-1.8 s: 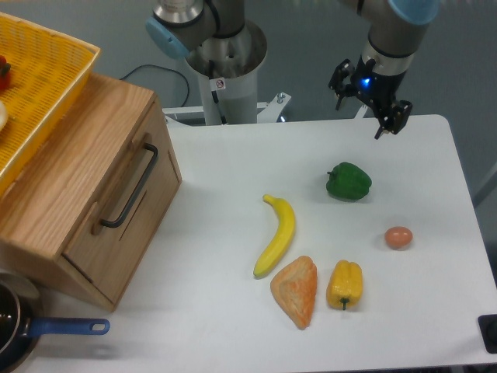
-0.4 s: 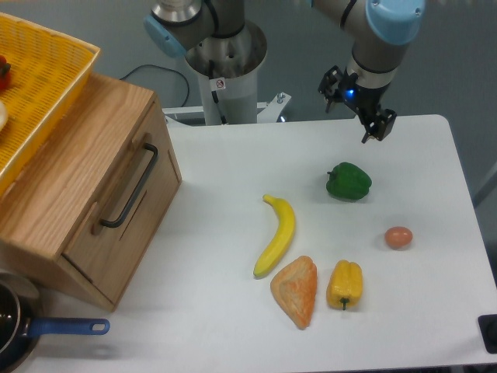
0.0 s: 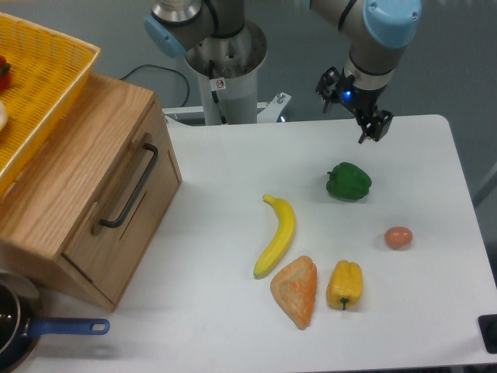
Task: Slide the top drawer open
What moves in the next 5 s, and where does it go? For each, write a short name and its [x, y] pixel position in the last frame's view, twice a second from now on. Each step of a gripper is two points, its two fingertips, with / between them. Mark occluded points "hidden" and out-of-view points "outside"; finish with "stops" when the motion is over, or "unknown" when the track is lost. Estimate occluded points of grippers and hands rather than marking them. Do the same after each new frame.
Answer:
gripper: [361, 137]/[328, 110] [364, 137]/[329, 111] [365, 147]/[324, 128] [352, 152]/[306, 139] [315, 160]/[269, 149] [281, 166]/[234, 159] [242, 174]/[195, 163] [216, 186]/[168, 172] [201, 191]/[153, 177] [189, 192]/[141, 177] [185, 193]/[137, 178]

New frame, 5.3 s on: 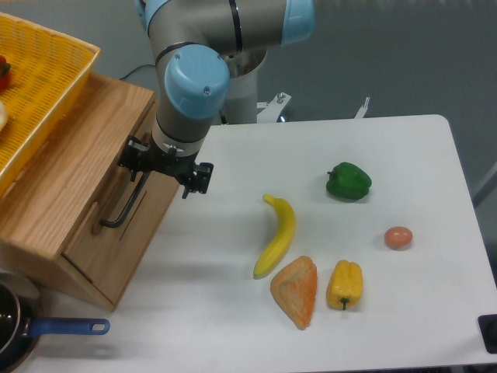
wooden top drawer with black handle: [64, 180] [64, 180] [64, 180] [64, 180] [67, 181] [75, 184] [87, 188] [99, 192] [109, 196] [119, 199] [129, 202]
gripper: [185, 193]/[137, 178] [183, 193]/[136, 178] [183, 193]/[136, 178] [184, 196]/[137, 180] [190, 196]/[144, 181] [199, 196]/[152, 182] [212, 197]/[164, 185] [227, 200]/[180, 188] [241, 201]/[193, 188] [252, 202]/[205, 189] [265, 200]/[217, 189]

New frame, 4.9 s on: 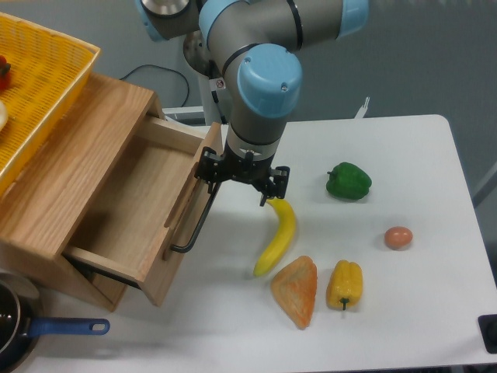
wooden top drawer with black handle: [127, 202] [134, 204] [138, 205] [141, 207] [147, 209] [152, 210] [154, 211] [156, 212] [159, 213] [163, 214] [166, 215]
gripper: [262, 200]/[214, 189] [270, 199]/[223, 188] [275, 198]/[228, 187] [281, 199]/[233, 188] [285, 198]/[237, 188] [292, 197]/[243, 188] [295, 197]/[247, 188] [297, 196]/[249, 188] [300, 197]/[251, 189] [304, 196]/[255, 188] [307, 195]/[258, 188]

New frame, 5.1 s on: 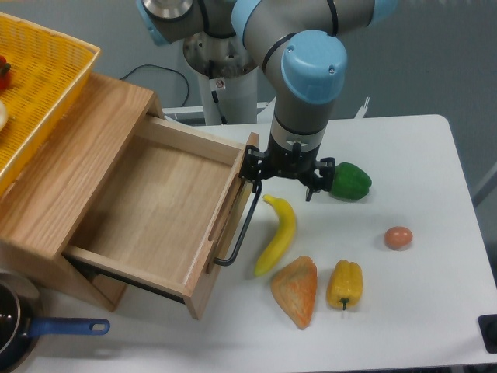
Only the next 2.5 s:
gripper: [307, 195]/[258, 188] [313, 196]/[264, 188] [313, 197]/[265, 189] [309, 195]/[260, 187] [302, 187]/[252, 179] [301, 178]/[252, 167]

